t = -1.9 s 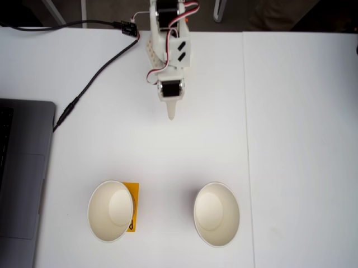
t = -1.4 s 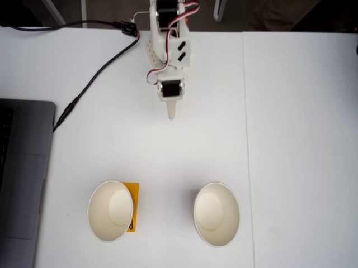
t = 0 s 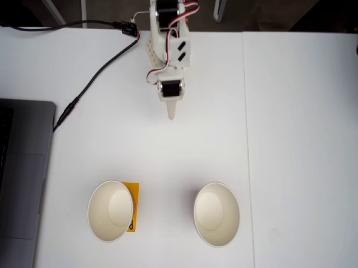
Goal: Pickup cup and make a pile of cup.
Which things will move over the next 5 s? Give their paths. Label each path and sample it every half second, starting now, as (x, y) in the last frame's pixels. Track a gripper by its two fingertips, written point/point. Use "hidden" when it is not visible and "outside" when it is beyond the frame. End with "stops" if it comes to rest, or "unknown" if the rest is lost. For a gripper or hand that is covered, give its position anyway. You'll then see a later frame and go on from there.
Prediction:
white robot gripper: (171, 119)/(171, 117) (171, 119)/(171, 117) (171, 119)/(171, 117) (171, 119)/(171, 117) (170, 119)/(170, 117) (166, 133)/(166, 131) (149, 160)/(150, 155) (129, 178)/(134, 160) (115, 193)/(125, 163) (113, 202)/(124, 165) (116, 199)/(127, 162)

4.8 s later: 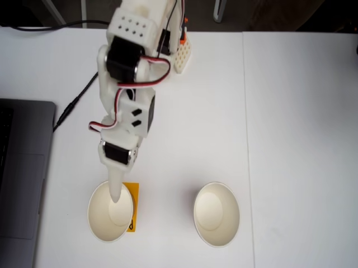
white robot gripper: (115, 202)/(126, 164) (118, 195)/(128, 158) (116, 202)/(126, 164) (105, 217)/(118, 178) (105, 212)/(118, 172) (108, 205)/(121, 166) (111, 205)/(123, 166) (111, 211)/(123, 173) (112, 213)/(124, 175) (114, 212)/(124, 175) (117, 201)/(124, 175)

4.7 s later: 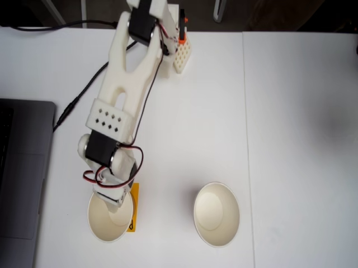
paper cup with yellow note: (111, 211) (111, 211) (114, 204) (122, 216) (130, 228) (145, 238) (182, 233) (218, 222) (225, 209) (228, 200) (230, 194)
white robot gripper: (114, 212)/(124, 175) (119, 193)/(124, 175) (123, 181)/(124, 176) (127, 192)/(129, 187) (132, 203)/(133, 198) (146, 218)/(147, 214) (179, 210)/(179, 205) (211, 194)/(210, 189) (215, 183)/(214, 178) (217, 175)/(216, 170) (218, 169)/(217, 165)

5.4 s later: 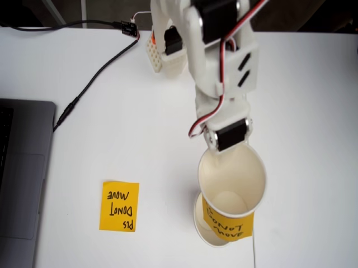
paper cup with yellow note: (232, 190) (227, 195) (219, 200) (219, 199) (217, 197) (223, 197) (221, 205) (219, 210) stops
white robot gripper: (219, 164)/(218, 160) (215, 167)/(214, 163) (210, 173)/(209, 169) (210, 173)/(209, 169) (209, 171)/(208, 167) (214, 173)/(213, 169) (222, 198)/(213, 171) (225, 219)/(211, 172) (207, 220)/(197, 173) (183, 208)/(179, 165) (172, 193)/(171, 161)

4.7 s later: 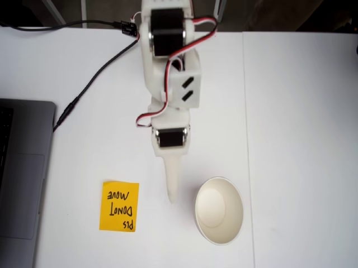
white robot gripper: (173, 203)/(172, 162) (172, 186)/(171, 160) (171, 169)/(171, 157) (171, 156)/(171, 153) (171, 148)/(171, 145) (171, 142)/(171, 139) (171, 140)/(171, 137) (171, 138)/(171, 136) (171, 138)/(171, 135) (171, 136)/(171, 133) (170, 130)/(170, 127)

